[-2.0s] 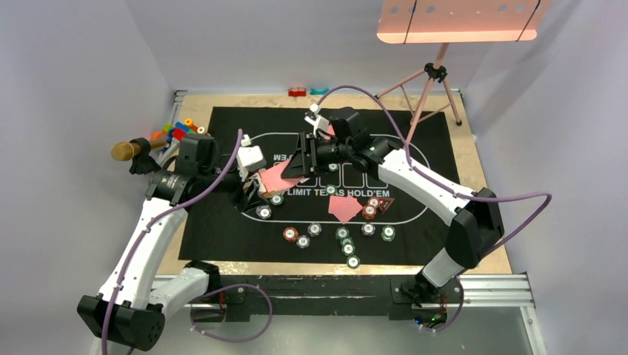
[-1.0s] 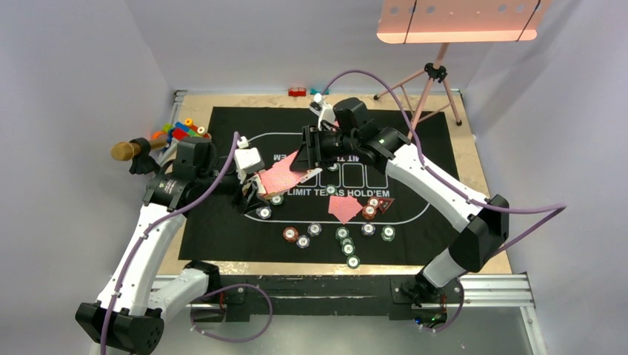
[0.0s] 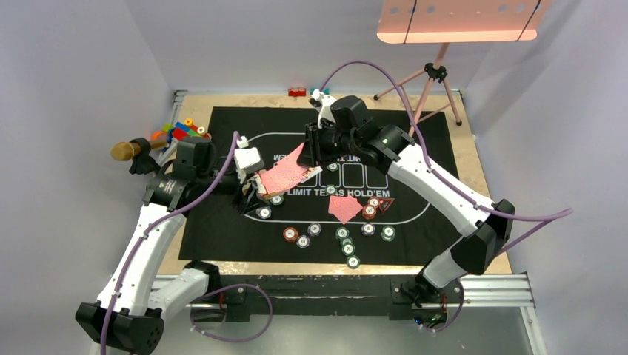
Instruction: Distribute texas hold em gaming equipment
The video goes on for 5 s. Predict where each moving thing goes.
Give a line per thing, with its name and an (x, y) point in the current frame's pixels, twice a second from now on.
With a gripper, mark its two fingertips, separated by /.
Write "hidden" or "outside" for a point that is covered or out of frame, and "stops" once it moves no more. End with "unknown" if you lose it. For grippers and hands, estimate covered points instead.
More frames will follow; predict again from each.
red playing card box with deck: (274, 181) (274, 181) (274, 183) (271, 191) (267, 202) (265, 204) (263, 206) (262, 207) (263, 205) (264, 203) (265, 200)
red-backed number card: (290, 165) (295, 161) (321, 130) (318, 142) (304, 168) hidden hidden hidden hidden (303, 166) hidden
red-backed playing card: (279, 178) (279, 178) (287, 174) (287, 181) (285, 191) (284, 193) (283, 195) (283, 195) (283, 193) stops
left gripper: (269, 202)/(261, 175) (269, 203)/(261, 175) (268, 205)/(260, 177) (265, 214)/(258, 185) (261, 224)/(254, 194) (260, 227)/(252, 196) (258, 229)/(250, 199) (257, 230)/(250, 199) (258, 227)/(251, 197) (259, 225)/(252, 195) (259, 220)/(253, 191)
right gripper: (296, 163)/(299, 158) (296, 158)/(299, 155) (320, 128)/(323, 126) (320, 139)/(323, 136) (310, 163)/(314, 160) (302, 170)/(307, 166) (295, 176)/(300, 172) (293, 175)/(300, 168) (305, 159)/(313, 148) (315, 144)/(325, 129) (287, 172)/(298, 154)

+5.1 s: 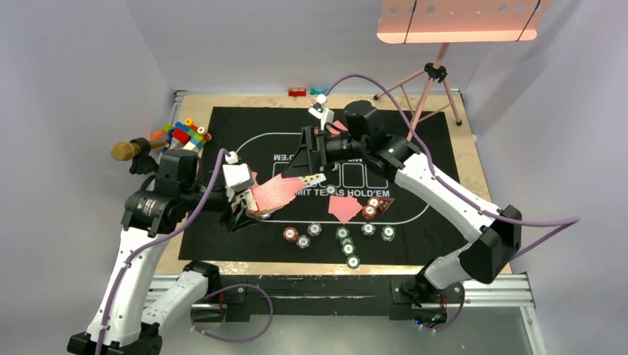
red-backed playing card: (284, 189) (285, 187) (289, 182) (294, 175) (302, 163) (307, 160) (307, 178) (300, 187) stops
right gripper: (283, 177)/(293, 158) (280, 181)/(290, 167) (286, 178)/(293, 169) (294, 171)/(298, 167) (304, 157)/(307, 154) (308, 154)/(311, 151) (305, 172)/(308, 169) (302, 180)/(306, 175) (304, 181)/(310, 162) (297, 143)/(309, 126) (277, 173)/(291, 154)

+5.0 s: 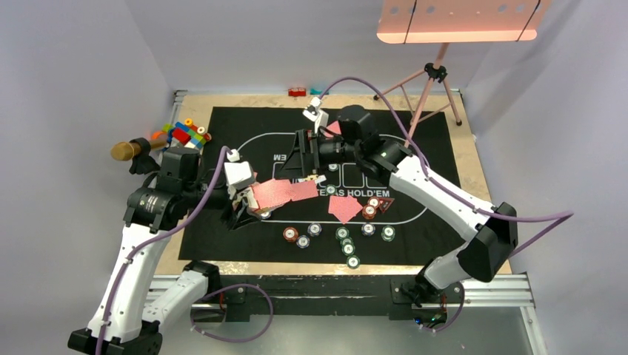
red-backed playing card: (274, 193) (275, 191) (275, 188) (282, 181) (292, 172) (304, 160) (310, 165) (306, 180) (303, 188) (302, 193) (302, 195)
right gripper: (276, 176)/(289, 157) (275, 183)/(288, 165) (278, 187)/(288, 170) (285, 184)/(292, 172) (294, 175)/(297, 170) (306, 162)/(309, 158) (309, 166)/(312, 163) (305, 179)/(308, 175) (304, 187)/(308, 180) (305, 185)/(310, 171) (302, 169)/(305, 156)

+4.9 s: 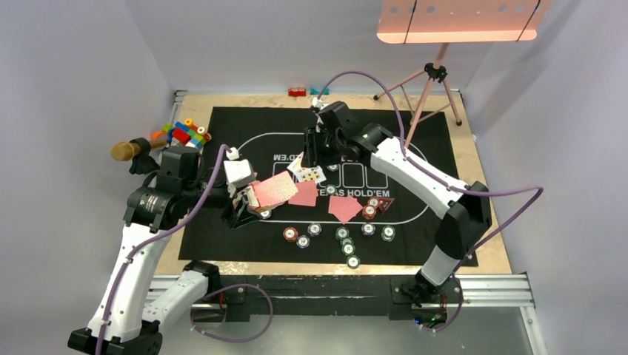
right gripper: (302, 167)/(307, 154) (299, 181)/(297, 166) (291, 194)/(285, 177) (282, 197)/(275, 178) (280, 197)/(273, 177) (283, 197)/(276, 177) (297, 191)/(290, 174) (285, 198)/(277, 179) (308, 178)/(306, 162) (281, 182)/(292, 161) (257, 192)/(270, 169)

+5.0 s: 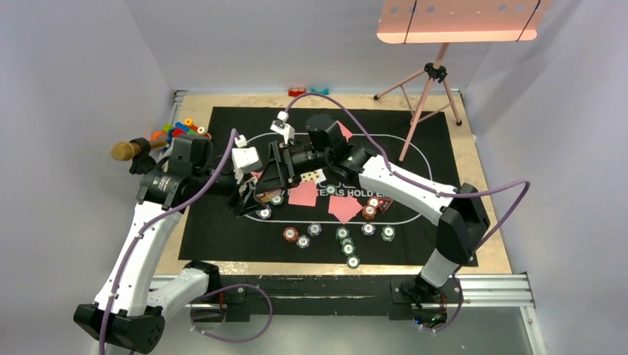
red playing card box with deck: (267, 185) (267, 183) (263, 190) (263, 205) (262, 221) (262, 233) stops
left gripper: (265, 207)/(257, 176) (266, 208)/(254, 174) (256, 202)/(245, 172) (247, 198)/(243, 169) (238, 194)/(240, 166) (231, 192)/(238, 164) (232, 194)/(239, 166) (232, 195)/(239, 167) (232, 189)/(236, 163) (232, 183)/(233, 159) (231, 183)/(232, 161)
right gripper: (255, 193)/(268, 170) (254, 189)/(265, 174) (262, 190)/(271, 176) (263, 204)/(267, 188) (263, 218)/(264, 201) (270, 225)/(268, 208) (311, 200)/(308, 181) (349, 177)/(348, 159) (376, 173)/(379, 156) (402, 169)/(411, 154) (405, 169)/(414, 154)

